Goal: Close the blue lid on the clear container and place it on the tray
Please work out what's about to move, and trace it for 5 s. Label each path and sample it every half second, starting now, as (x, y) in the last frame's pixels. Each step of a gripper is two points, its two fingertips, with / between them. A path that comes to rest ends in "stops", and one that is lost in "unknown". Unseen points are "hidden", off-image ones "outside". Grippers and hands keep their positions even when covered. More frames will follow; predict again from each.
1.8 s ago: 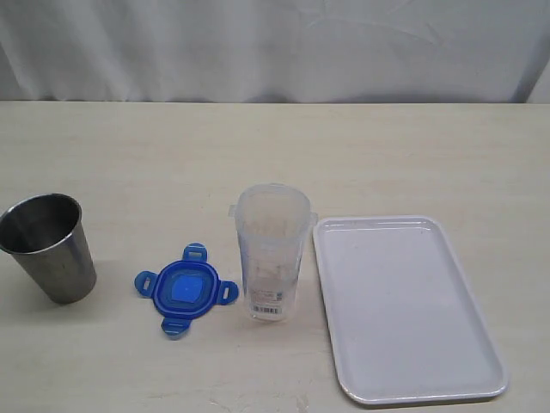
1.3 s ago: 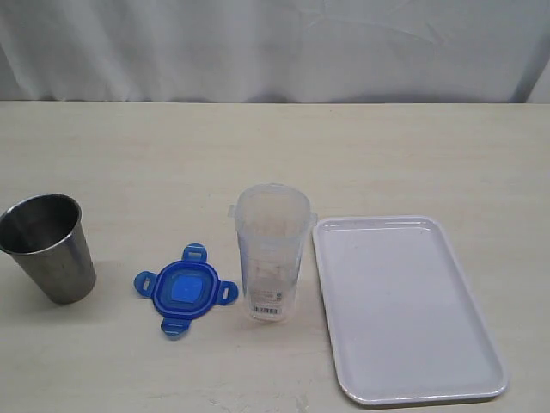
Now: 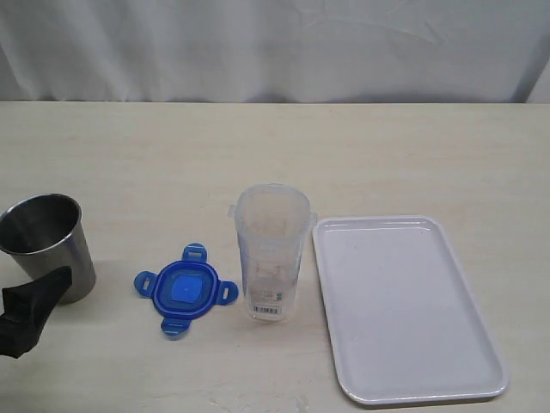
stainless steel cup: (49, 248) (49, 248) (49, 248) (50, 247) (54, 243) (55, 242) (61, 236) (69, 236) (77, 237) (89, 229) (115, 185)
robot's left gripper: outside/(67, 274) outside/(63, 271) (10, 269)/(83, 289) (26, 266)/(95, 282) (25, 238)/(95, 252) (40, 237)/(106, 251) (50, 224)/(114, 238) (51, 218)/(115, 233) (68, 221)/(117, 237) (81, 217)/(127, 236) (106, 170)/(147, 183)

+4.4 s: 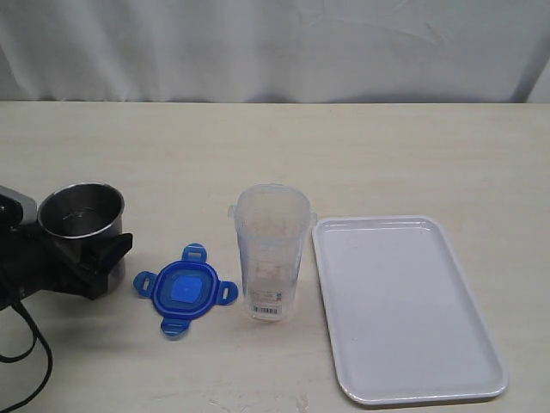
stainless steel cup: (84, 237) (110, 194) (135, 151) (157, 144) (178, 147) (199, 150) (206, 145) (209, 137) (209, 126) (210, 113) (220, 107)
robot's left gripper: (85, 219)/(130, 240) (105, 183)/(146, 197) (126, 138)/(167, 155) (192, 104)/(232, 128) (199, 99)/(239, 129) (204, 130)/(239, 168) (211, 129)/(239, 178) (214, 116)/(243, 166) (210, 105)/(245, 148) (205, 91)/(245, 123) (230, 86)/(271, 121)

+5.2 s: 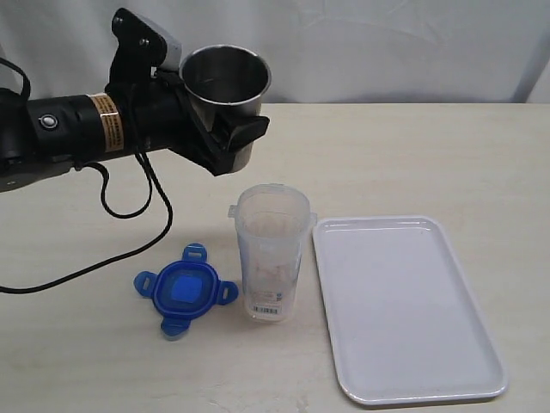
stainless steel cup: (225, 108) (240, 131) (242, 134) (243, 135) stops
robot's left gripper: (227, 91)/(268, 126) (242, 111)/(270, 164) (246, 112)/(267, 173) (248, 111)/(265, 174) (244, 111)/(259, 176) (245, 111)/(257, 177) stops

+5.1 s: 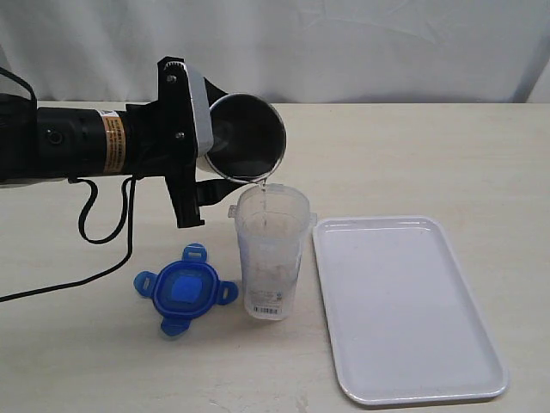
stainless steel cup: (240, 139) (239, 139) (238, 139) (238, 139) (238, 140) (238, 140) (238, 140) (237, 139) (213, 110) (153, 41) (166, 36)
robot's left gripper: (245, 111)/(254, 177) (244, 111)/(253, 177) (244, 111)/(253, 177) (242, 112)/(251, 178) (242, 112)/(250, 178) (242, 111)/(250, 178) (243, 111)/(249, 178) (242, 112)/(250, 178) (229, 104)/(258, 158) (147, 24)/(196, 42) (159, 19)/(204, 30)

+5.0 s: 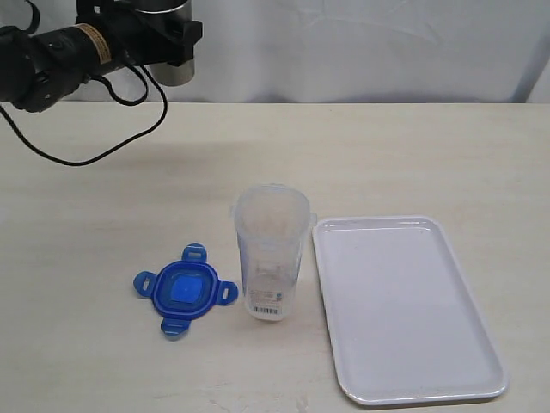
stainless steel cup: (166, 36) (146, 75) (133, 100) (132, 103) (137, 105) (145, 109) (147, 109) (153, 110) stops
robot's left gripper: (159, 19)/(204, 30) (124, 73)/(164, 80) (123, 90)/(161, 93) (128, 95)/(166, 97) (134, 97)/(171, 101) (144, 100)/(179, 106) (145, 100)/(179, 106) (149, 99)/(188, 105) (149, 99)/(188, 105) (149, 99)/(188, 105) (147, 97)/(190, 100)

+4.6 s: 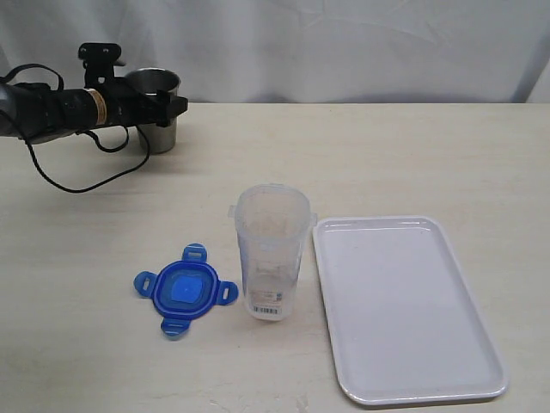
robot's left gripper: (149, 99)/(188, 105) (147, 97)/(190, 100) (133, 84)/(180, 93) (131, 65)/(179, 76) (118, 7)/(172, 20) outside (104, 6)/outside outside (30, 53)/(59, 53) outside (83, 229)/(115, 228)

